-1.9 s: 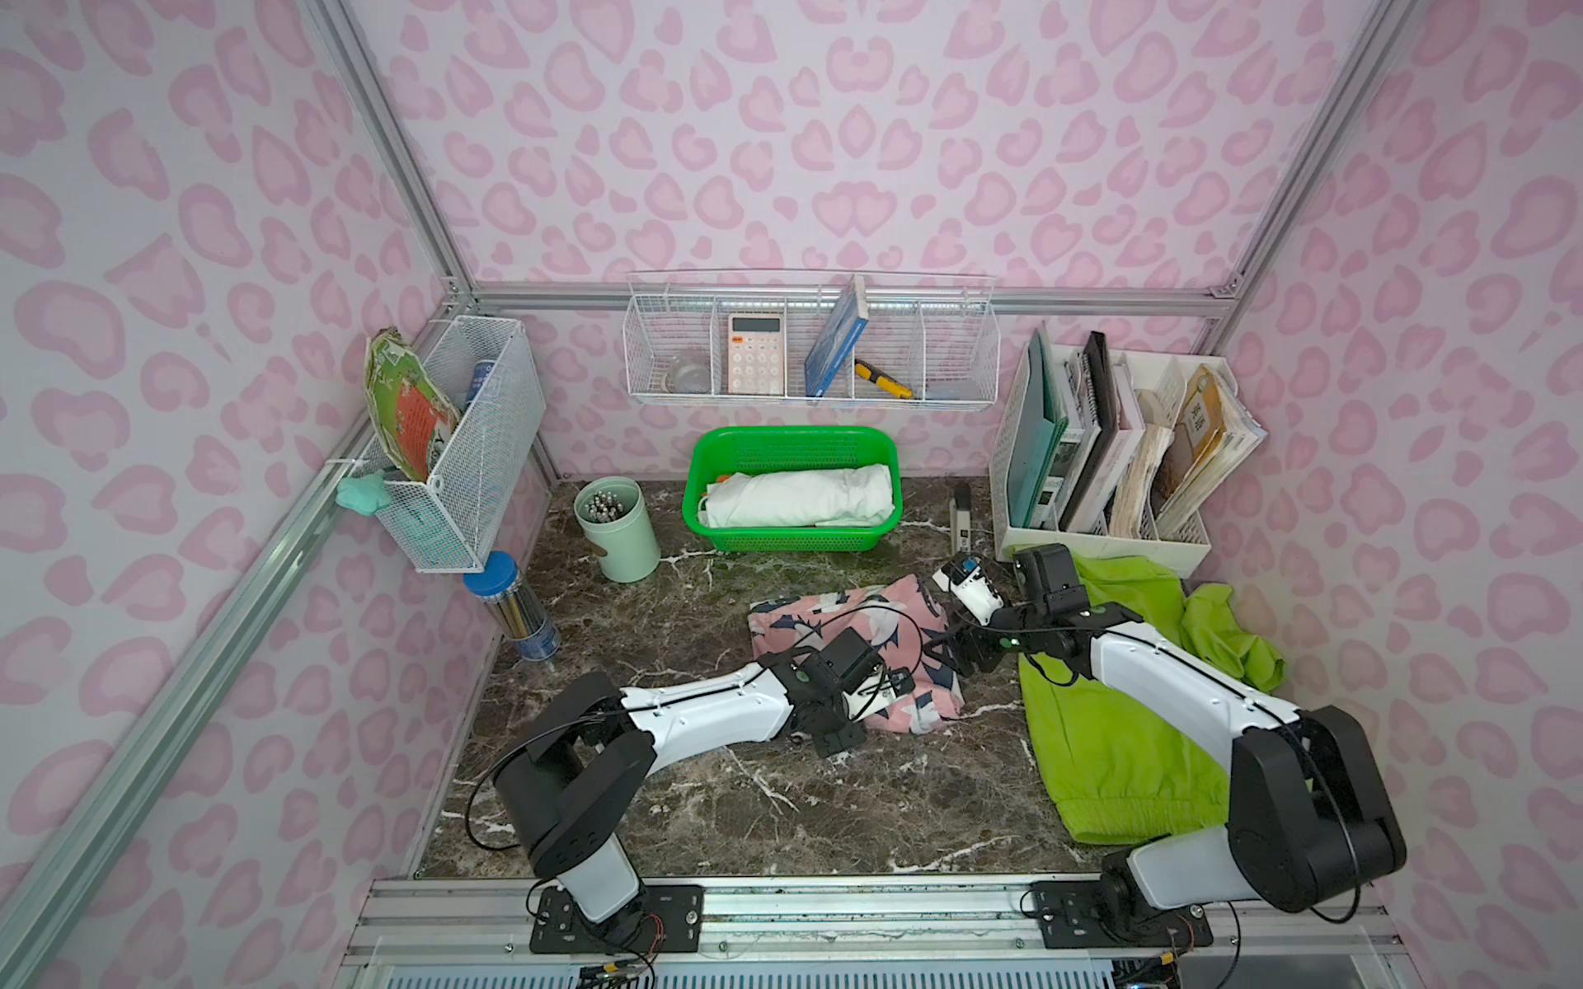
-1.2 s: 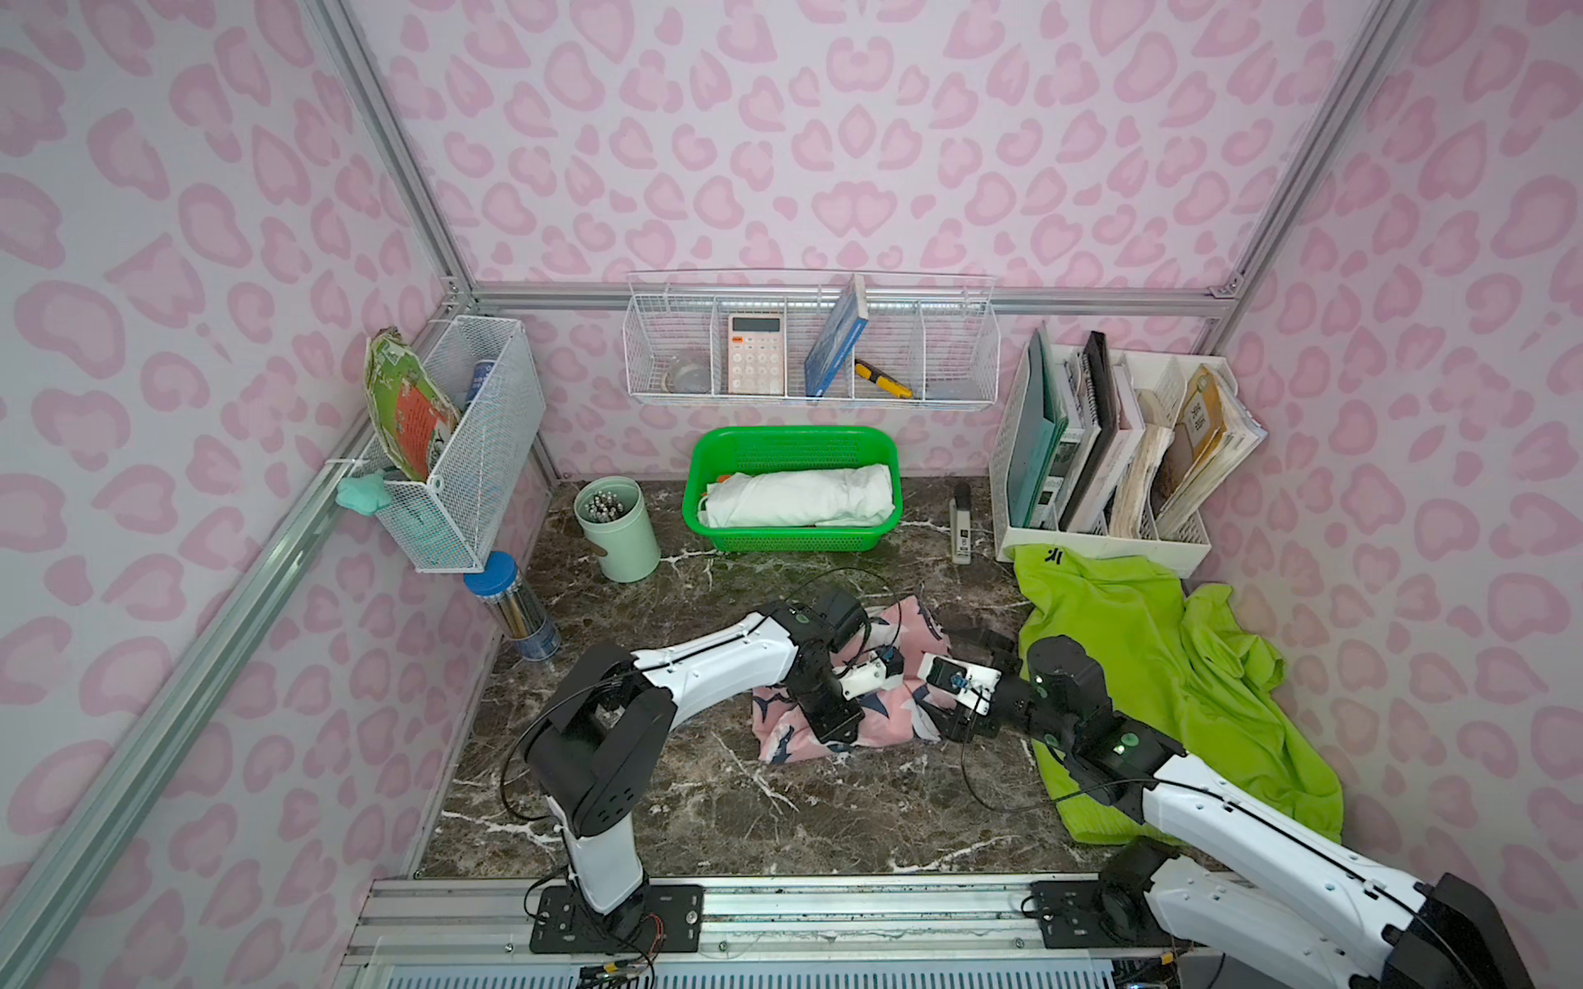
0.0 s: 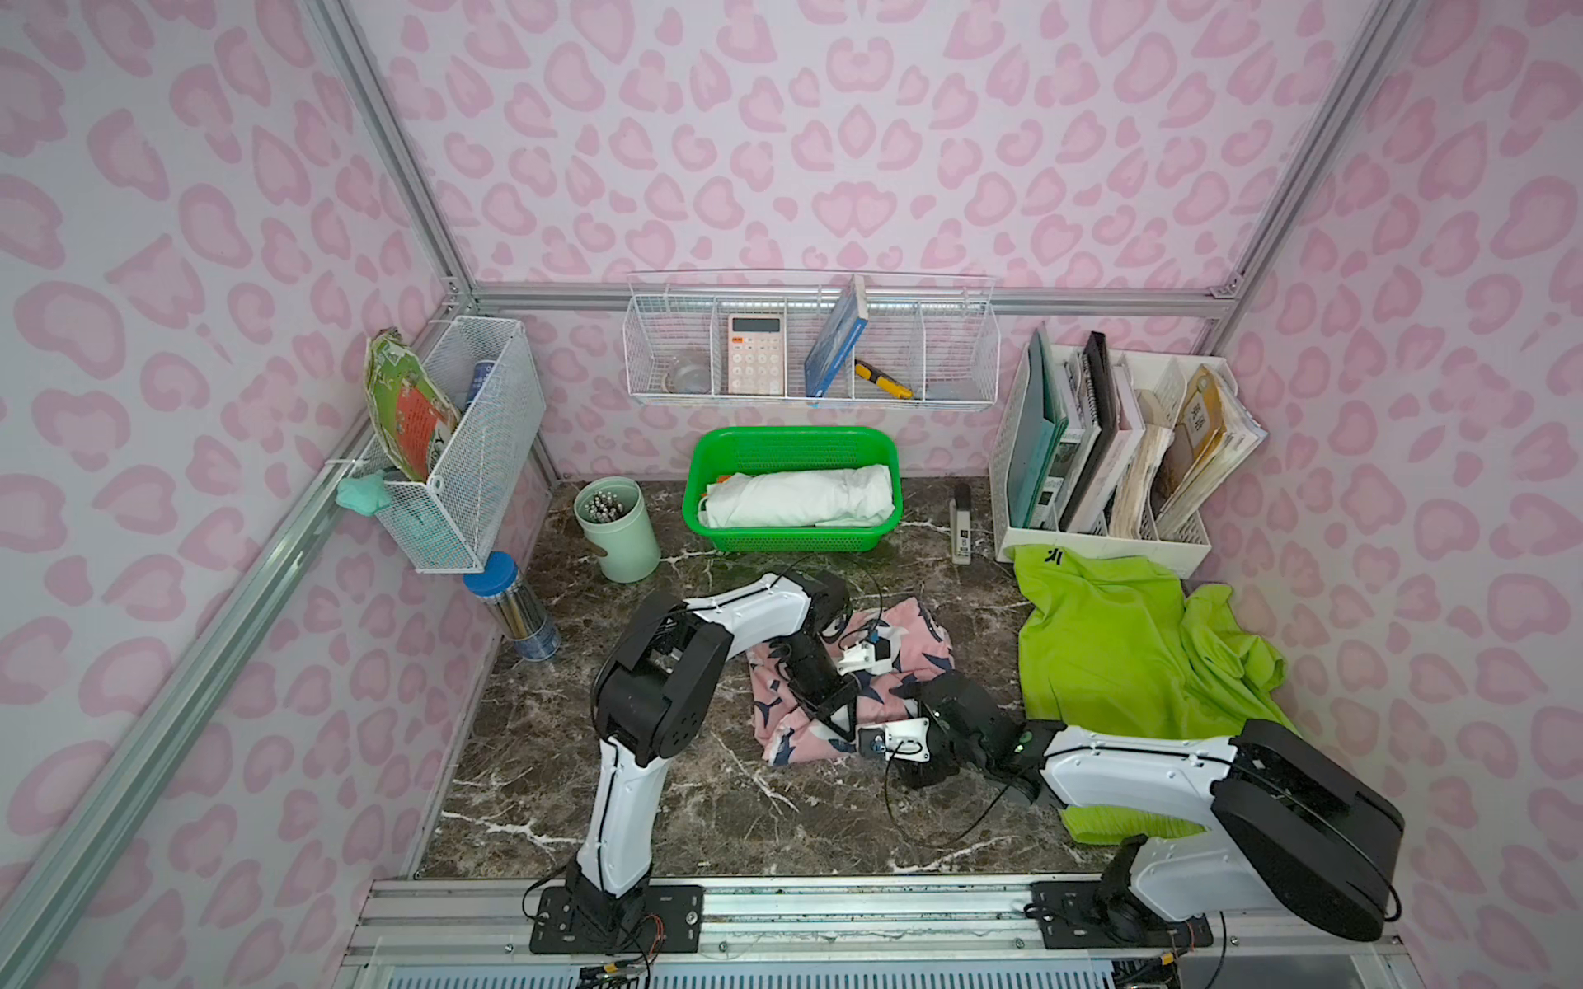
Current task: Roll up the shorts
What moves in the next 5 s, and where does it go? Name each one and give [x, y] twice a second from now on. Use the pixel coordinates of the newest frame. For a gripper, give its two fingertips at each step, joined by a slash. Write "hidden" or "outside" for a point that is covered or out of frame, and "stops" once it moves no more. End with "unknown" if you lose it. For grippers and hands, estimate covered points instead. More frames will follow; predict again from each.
robot's left gripper: [848, 737]/[853, 740] [847, 732]/[851, 736] [828, 692]/[851, 719] [781, 641]/[811, 678] [822, 679]/[837, 726] [839, 686]/[849, 731] [849, 708]/[851, 715] [845, 707]/[848, 714] [841, 711]/[844, 718] stops
robot's right gripper: [896, 754]/[895, 693] [887, 723]/[887, 720] [898, 730]/[898, 723] [893, 721]/[894, 715] [890, 722]/[892, 718] [890, 721]/[892, 717] [897, 706]/[911, 680] [924, 646]/[963, 604] [956, 628]/[1006, 587] [932, 668]/[971, 610] [903, 731]/[918, 662]

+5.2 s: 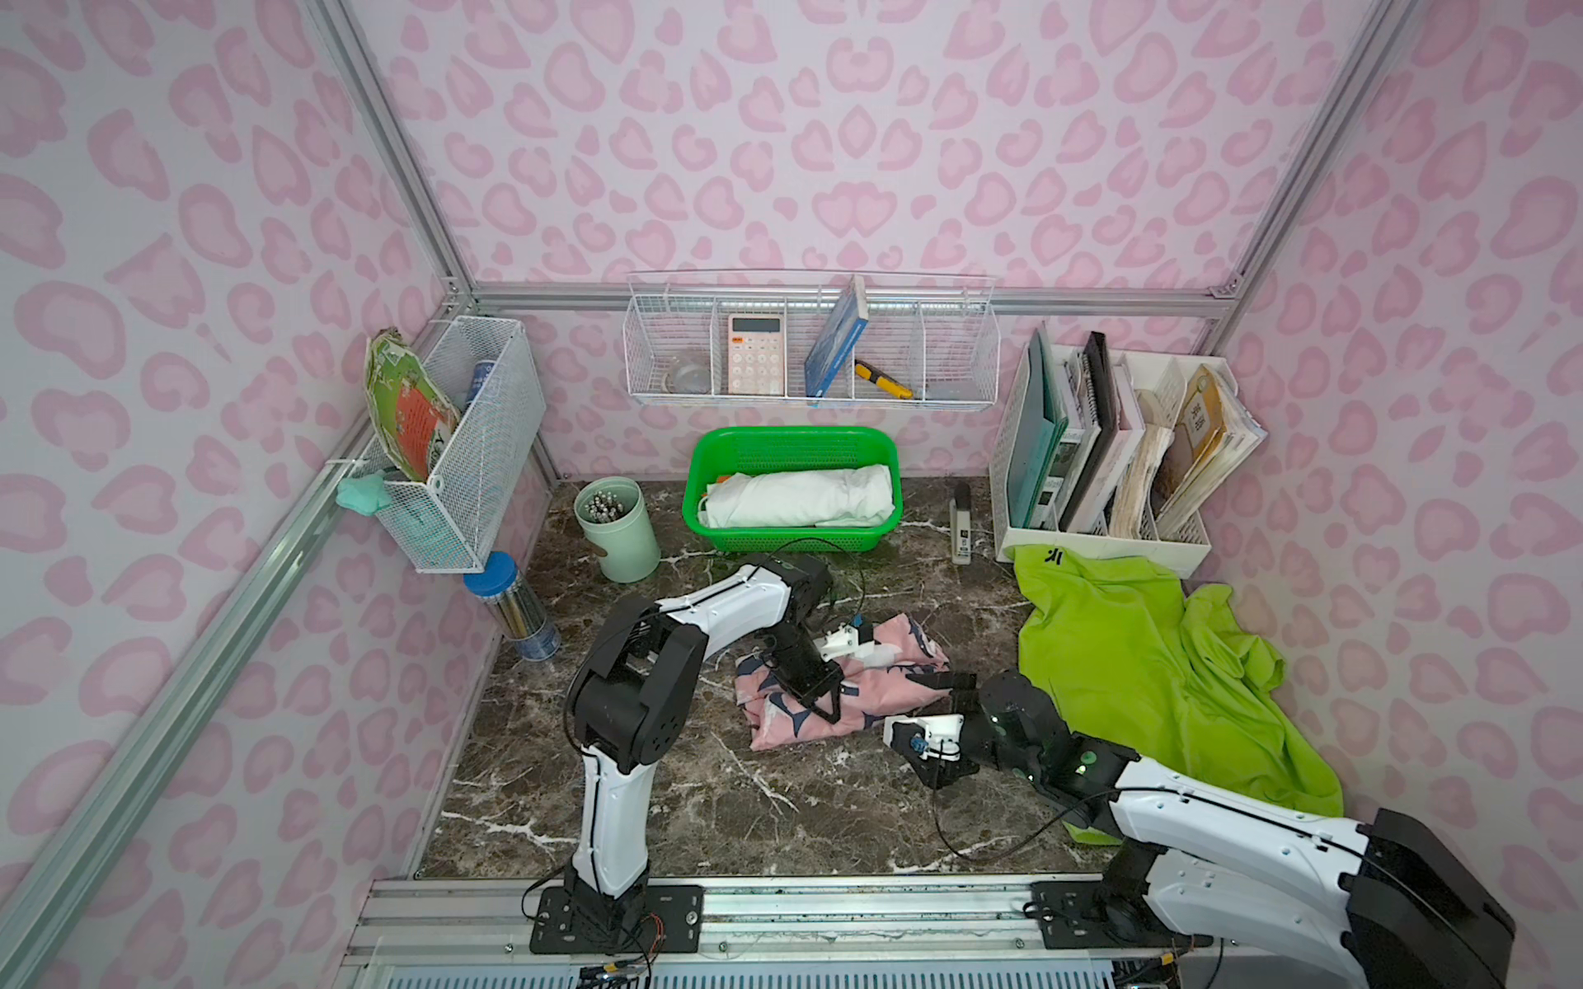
robot's left gripper: [831, 718]/[836, 721] [829, 723]/[834, 726] [829, 720]/[834, 723] [825, 700]/[846, 714] [806, 663]/[843, 698] [775, 622]/[818, 669] [795, 655]/[827, 715] [817, 687]/[832, 753] [824, 665]/[838, 721] [825, 690]/[827, 697] [823, 692]/[826, 698]
robot's right gripper: [901, 747]/[908, 679] [895, 739]/[897, 685] [891, 708]/[892, 700] [900, 711]/[900, 706] [910, 718]/[911, 713] [895, 714]/[896, 710] [897, 699]/[898, 697] [895, 707]/[896, 705] [895, 707]/[896, 705] [896, 706]/[900, 698] [912, 670]/[939, 636]

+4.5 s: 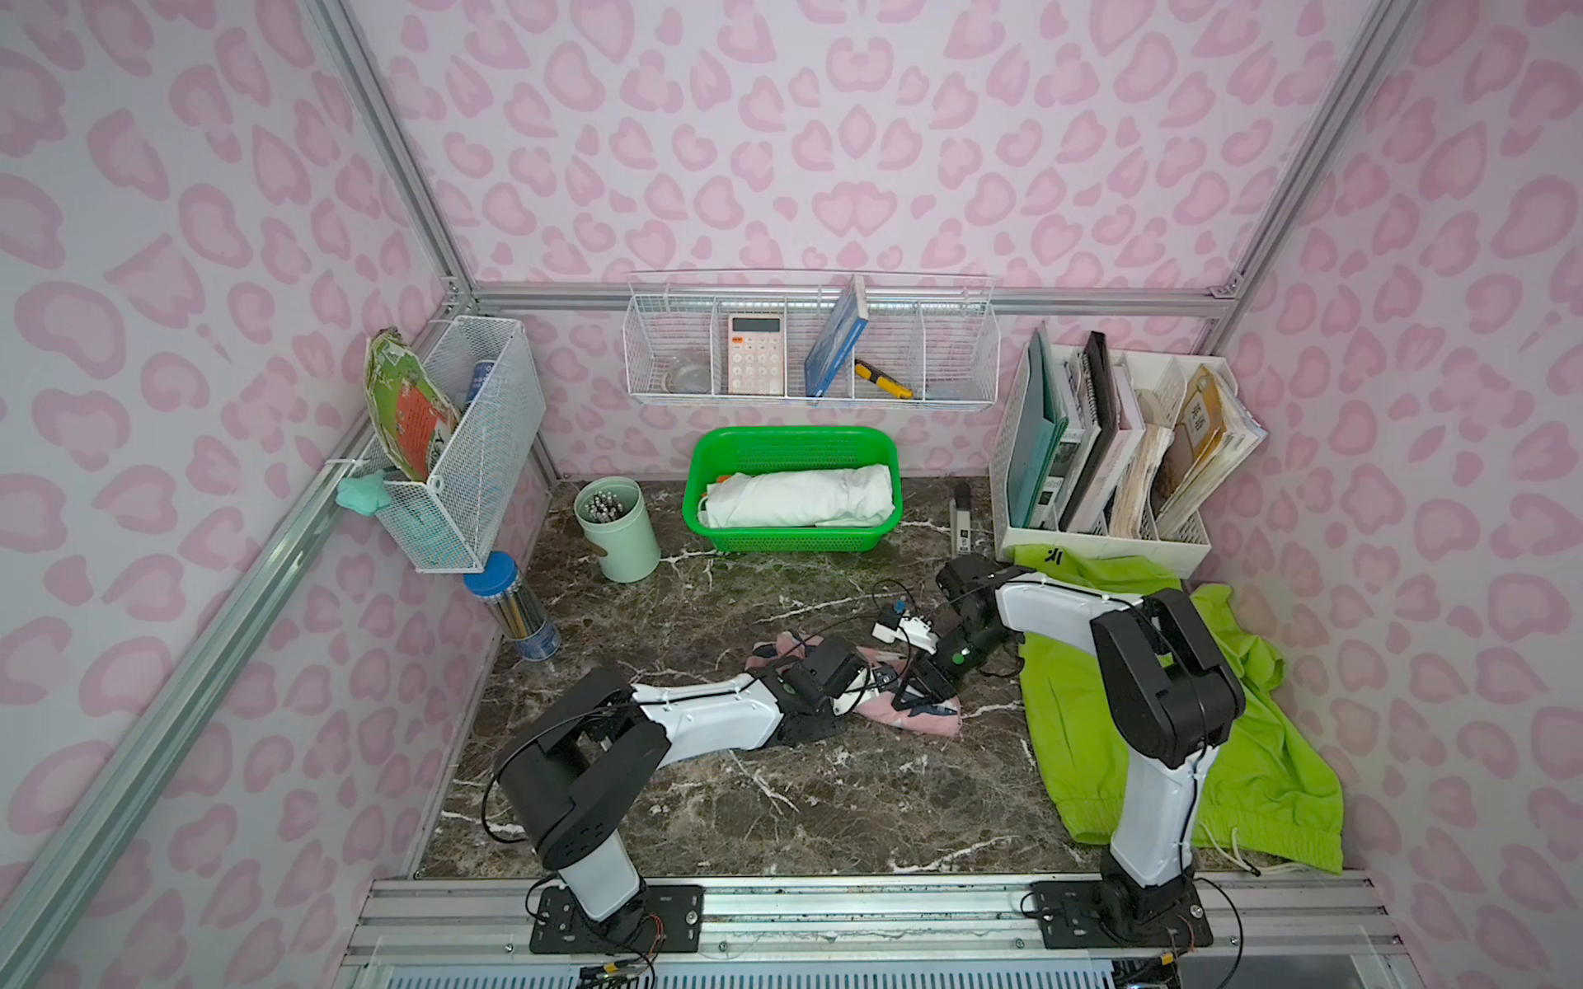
pink shark-print shorts: [863, 682] [864, 682] [866, 682] [862, 679] [858, 675] [856, 673] [855, 673] [853, 673] [852, 673] [852, 670] [839, 604]
robot's left gripper: [825, 690]/[827, 697] [823, 692]/[826, 698] [822, 692]/[823, 693] [820, 685]/[822, 687] [824, 685]/[826, 687] [825, 686]/[826, 689] [827, 684]/[828, 686] [807, 670]/[838, 712] [794, 658]/[828, 712] [797, 659]/[822, 706] [811, 663]/[813, 667]
robot's right gripper: [896, 706]/[900, 698] [912, 670]/[939, 636] [929, 660]/[966, 620] [914, 714]/[937, 651] [899, 739]/[912, 679] [902, 718]/[915, 663] [904, 707]/[912, 669] [907, 688]/[907, 684] stops

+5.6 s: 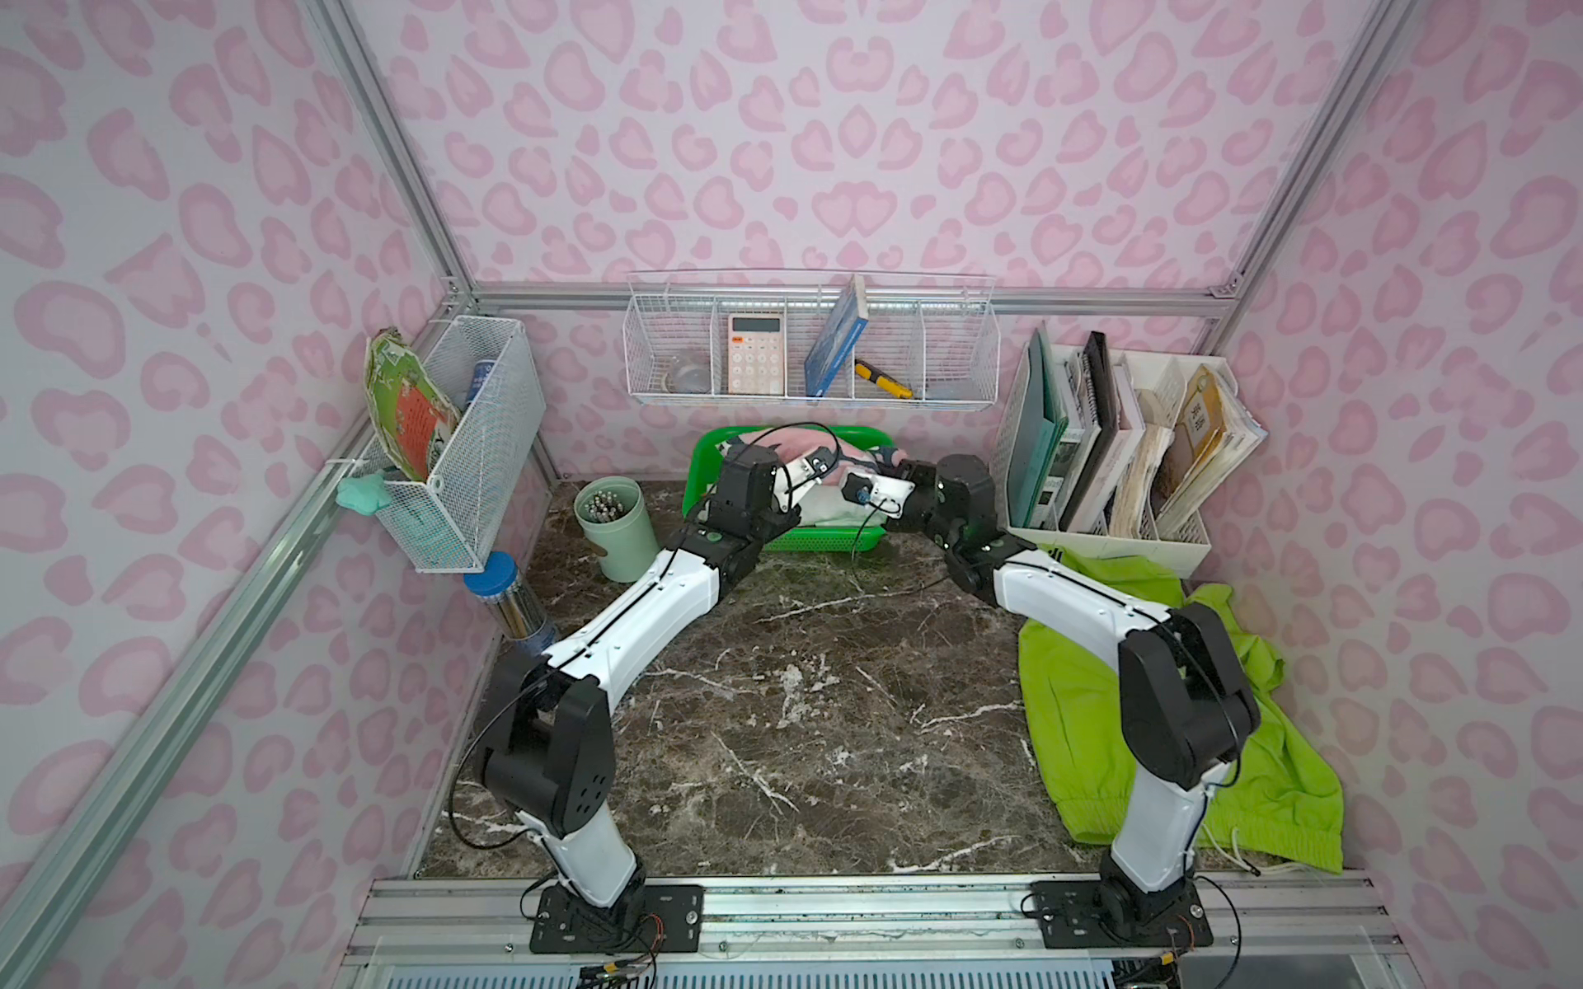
robot's left gripper: [768, 474]/[772, 478] [744, 489]/[747, 492] [702, 451]/[749, 486] [743, 451]/[748, 454] [773, 458]/[775, 458] [778, 477]/[779, 478] [781, 480]/[783, 481] [782, 484]/[783, 485] [780, 495]/[782, 495] [757, 432]/[783, 440] [763, 438]/[815, 458]
robot's right gripper: [880, 467]/[881, 464] [842, 476]/[843, 473] [856, 488]/[856, 485] [850, 493]/[850, 490] [852, 500]/[852, 496] [848, 512]/[854, 470] [834, 481]/[835, 474] [824, 500]/[825, 499] [830, 504]/[831, 503] [832, 479]/[850, 451] [914, 510]/[955, 484]

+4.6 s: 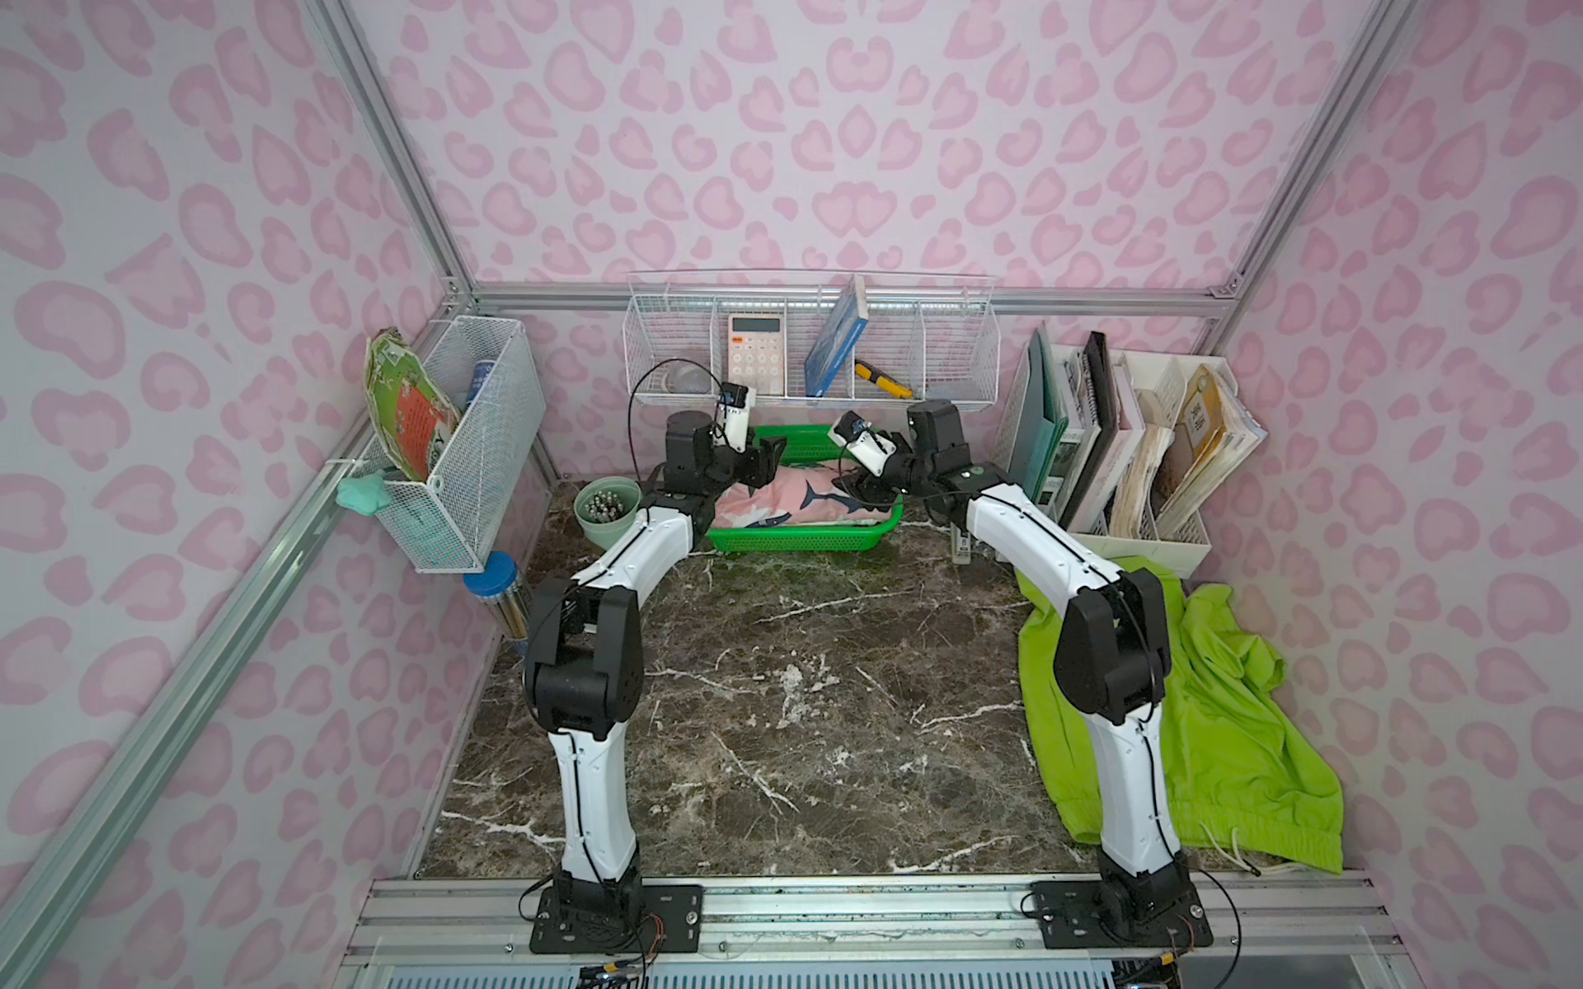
lime green shorts: [1165, 702] [1165, 702] [1165, 702] [1157, 702] [1128, 699] [1066, 690] [1022, 685] [1012, 685] [1012, 685] [1007, 686] [969, 693]
robot's left gripper: [755, 431]/[785, 439] [773, 445]/[825, 467] [825, 524]/[874, 550] [820, 575]/[869, 595] [807, 587]/[857, 606] [770, 583]/[823, 594] [756, 585]/[810, 594] [802, 592]/[854, 607] [816, 621]/[867, 637] [832, 637]/[858, 645] [821, 652]/[823, 652]
robot's right gripper: [834, 481]/[853, 451] [932, 522]/[975, 501] [1000, 630]/[1047, 631] [1011, 645]/[1039, 646] [994, 643]/[996, 642] [915, 649]/[917, 648] [856, 653]/[871, 645] [890, 695]/[922, 672] [890, 750]/[928, 722] [907, 778]/[939, 762] [861, 765]/[863, 764]

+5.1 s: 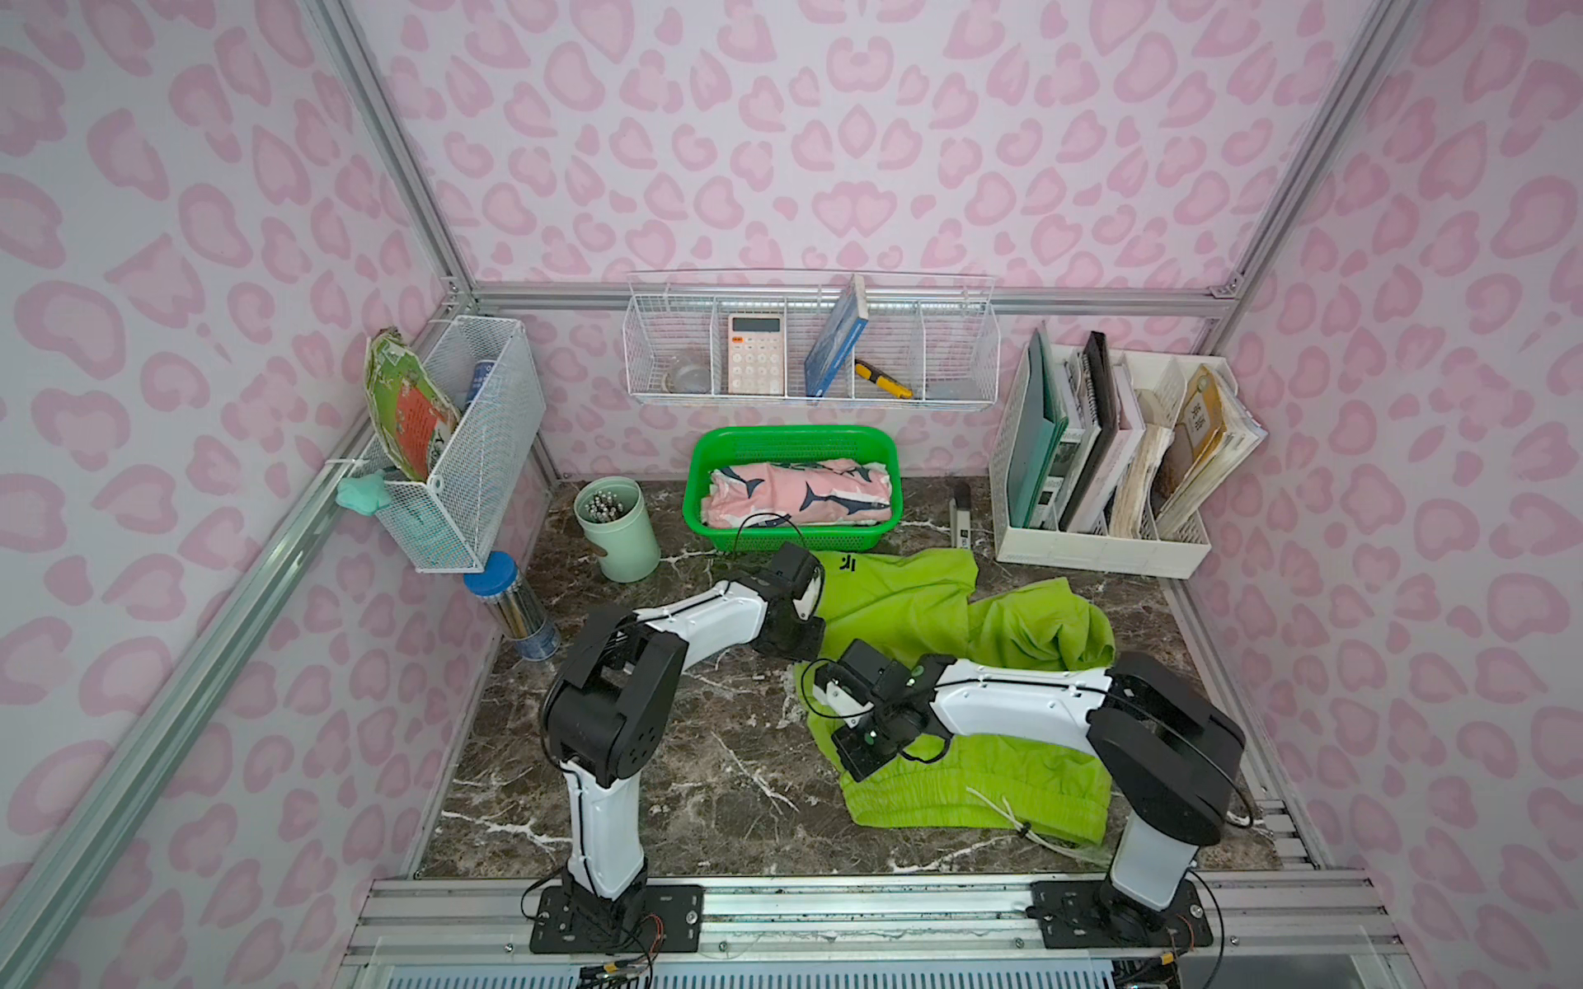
lime green shorts: [957, 695] [876, 685] [856, 690] stops
robot's left gripper: [803, 649]/[805, 649] [723, 633]/[725, 633] [677, 608]/[730, 608] [781, 596]/[836, 616] [919, 664]/[965, 709] [962, 717]/[994, 753] [966, 747]/[996, 779] [959, 750]/[987, 786] [931, 745]/[966, 791] [966, 750]/[1002, 808] [966, 761]/[999, 820]
robot's right gripper: [843, 764]/[845, 763] [768, 753]/[770, 751] [773, 706]/[797, 679] [951, 625]/[991, 619] [1001, 625]/[1040, 629] [992, 626]/[1017, 629] [1005, 615]/[1007, 616] [1038, 560]/[1039, 560] [1028, 543]/[1054, 552] [1023, 572]/[1060, 582] [1019, 604]/[1054, 616]

